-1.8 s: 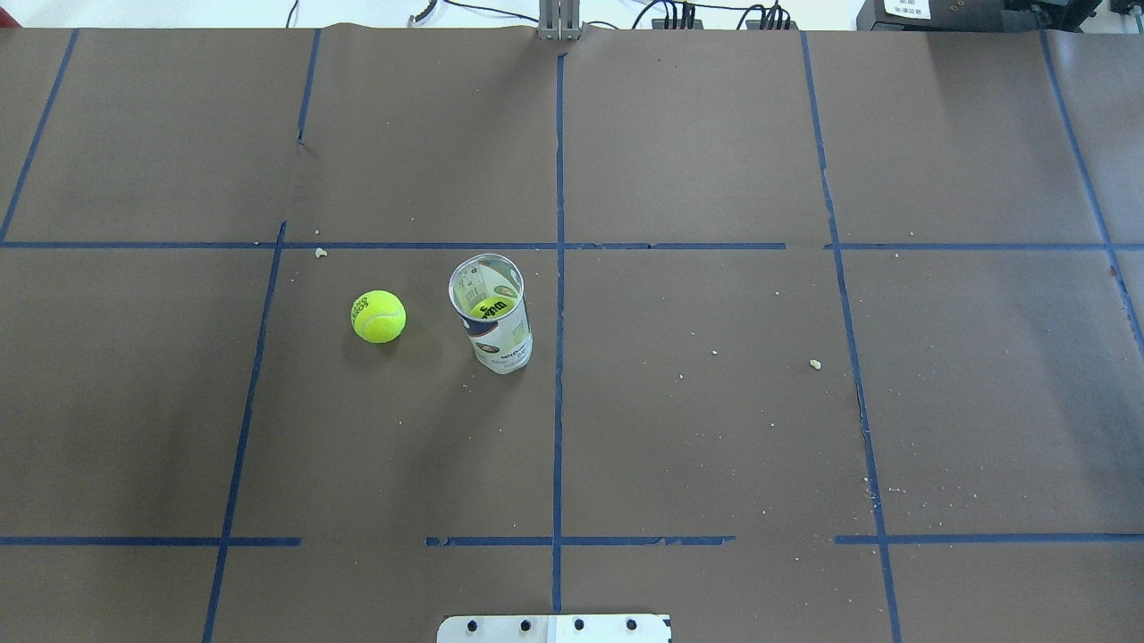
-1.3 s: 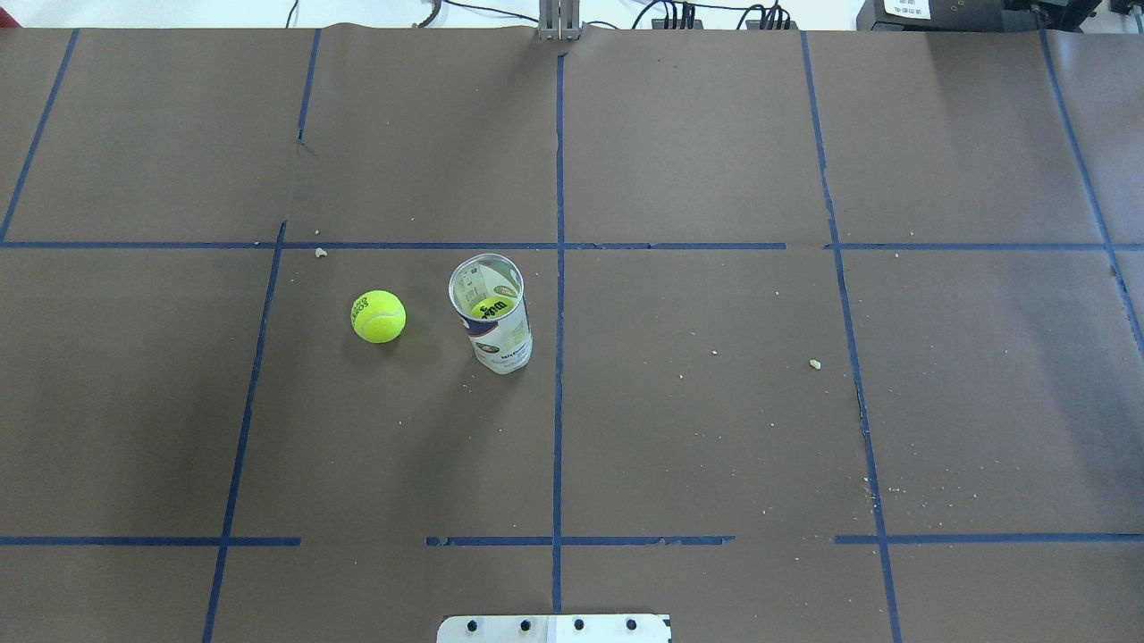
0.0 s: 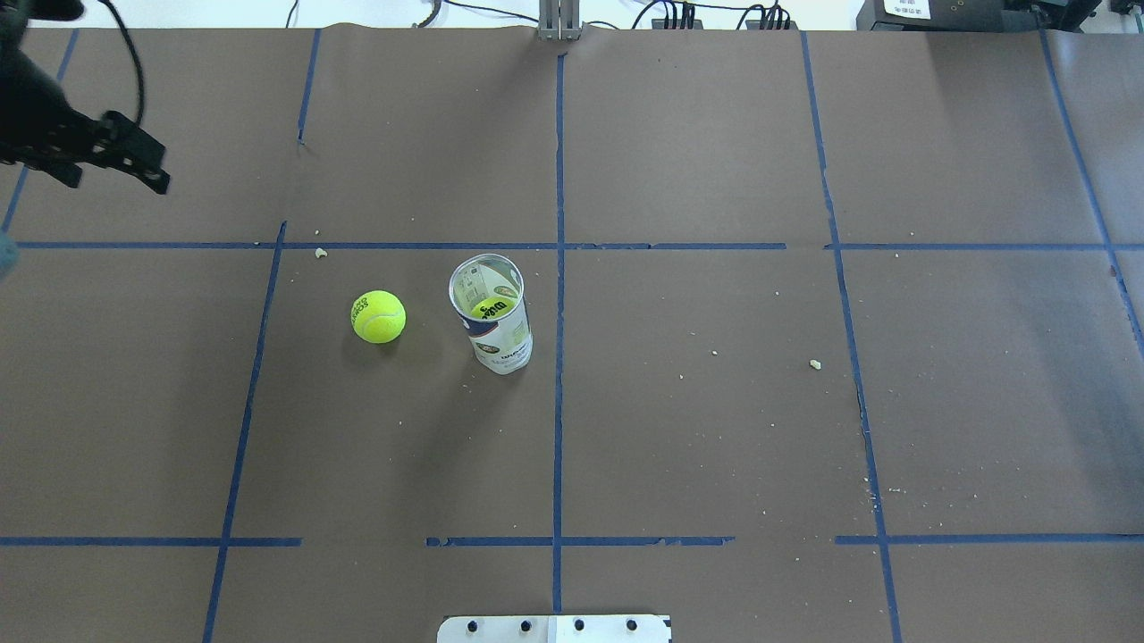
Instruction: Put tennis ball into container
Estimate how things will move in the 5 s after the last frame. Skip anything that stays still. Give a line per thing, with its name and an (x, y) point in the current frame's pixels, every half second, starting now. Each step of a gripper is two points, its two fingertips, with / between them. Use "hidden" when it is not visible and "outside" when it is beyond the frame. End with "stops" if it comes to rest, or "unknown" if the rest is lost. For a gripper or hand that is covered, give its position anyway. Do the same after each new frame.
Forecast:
yellow tennis ball: (377, 316) (377, 316) (377, 316) (377, 316) (377, 316) (377, 316) (356, 291) (340, 250) (400, 251) (456, 252) (463, 259)
robot's left gripper: (81, 182)/(163, 189) (230, 241)/(304, 240) (291, 286)/(360, 283) (324, 302)/(390, 297) (336, 314)/(400, 308) (347, 324)/(409, 318) (358, 315)/(402, 310) (278, 231)/(334, 226) (286, 222)/(355, 208) (433, 269)/(496, 251) (451, 277)/(510, 261)

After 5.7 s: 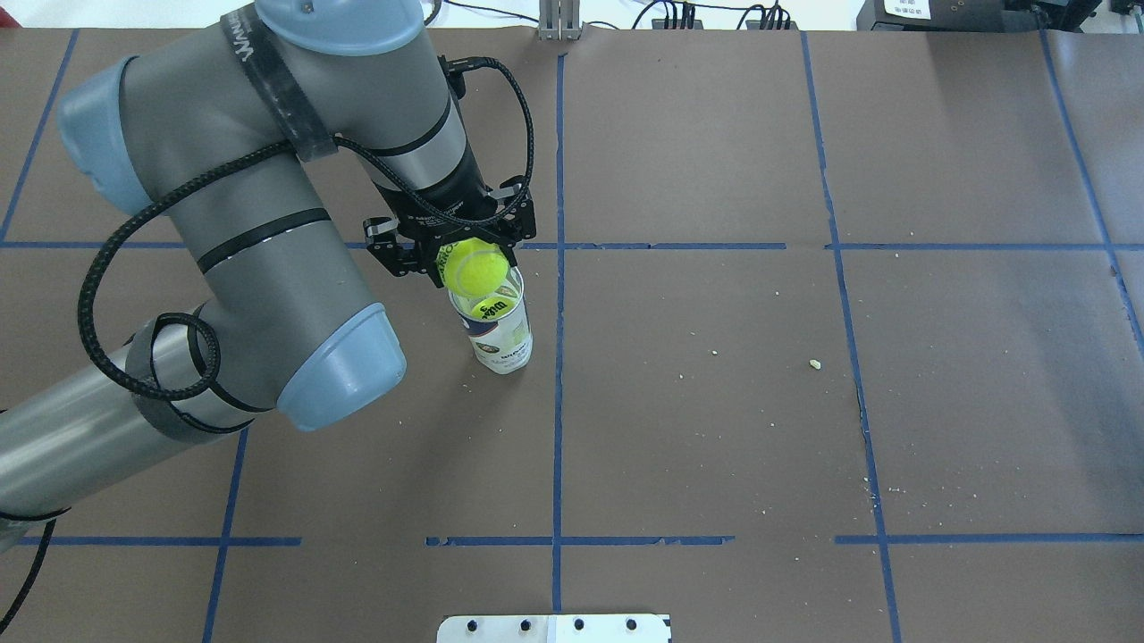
yellow tennis ball: (474, 268) (479, 279) (484, 291) stops
robot's left gripper: (444, 280)/(508, 263) (435, 283)/(519, 260) (400, 271)/(486, 259) (245, 167)/(327, 169) (2, 132)/(80, 144) outside outside outside outside outside outside

